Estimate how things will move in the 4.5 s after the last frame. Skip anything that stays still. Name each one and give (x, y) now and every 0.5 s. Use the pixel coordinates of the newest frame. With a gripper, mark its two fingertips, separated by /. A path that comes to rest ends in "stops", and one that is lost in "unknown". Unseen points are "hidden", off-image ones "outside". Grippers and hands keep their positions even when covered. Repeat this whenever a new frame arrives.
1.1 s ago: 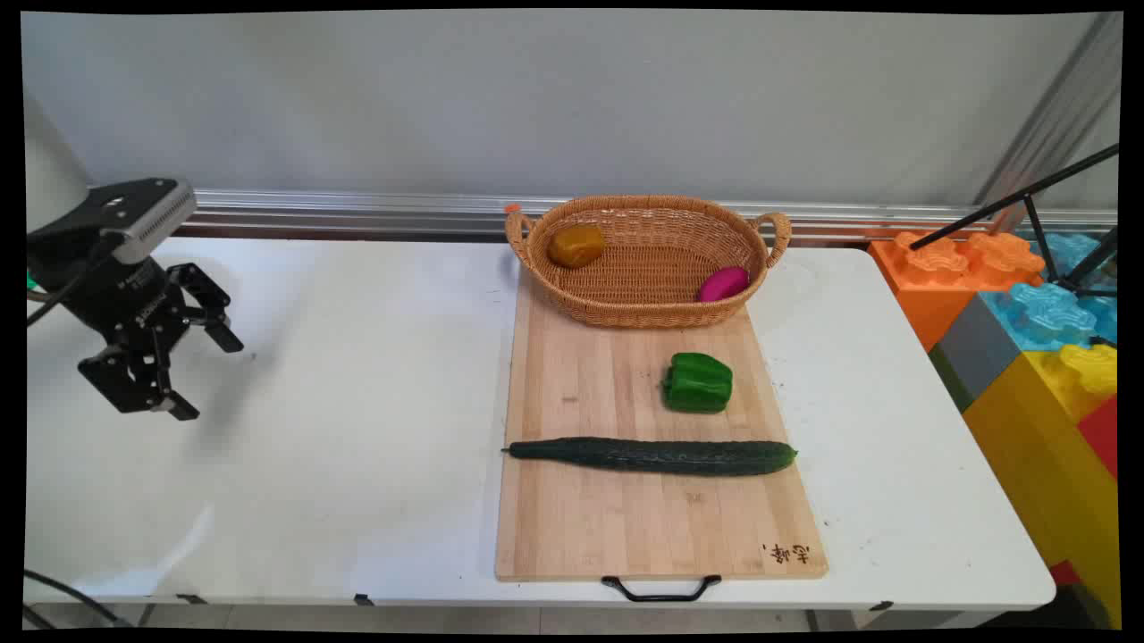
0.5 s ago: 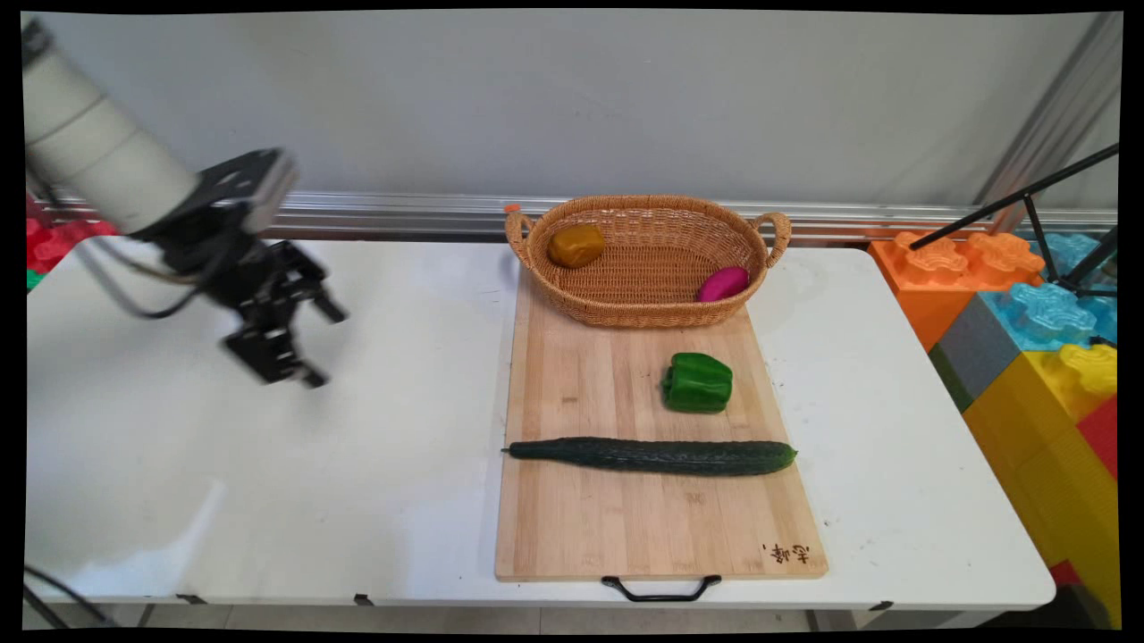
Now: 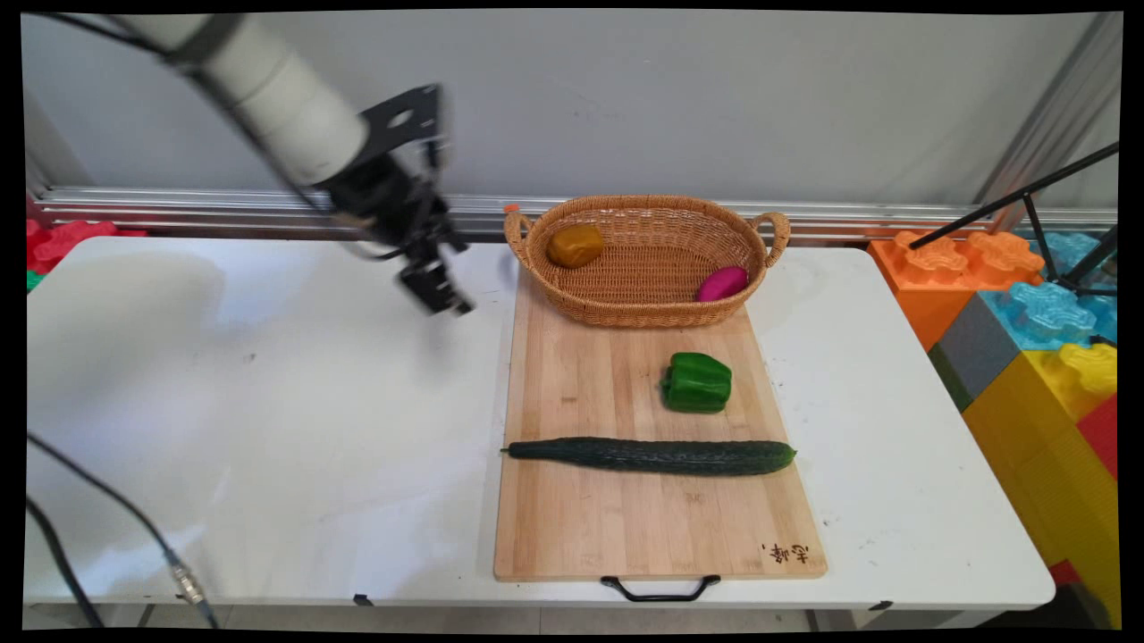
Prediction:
yellow-brown potato: (576, 246) (576, 246) (576, 246) (576, 246) (579, 248) (591, 229) (610, 220) (630, 231) (590, 320) (570, 373)
black robot gripper: (467, 309)/(463, 248) (534, 259)/(520, 206) (567, 255)/(551, 206) (587, 259)/(568, 215) (594, 261)/(576, 229) (607, 243)/(590, 216) (627, 235)/(610, 207) (648, 247)/(631, 216) (602, 339)/(595, 302) (576, 395)/(573, 357)

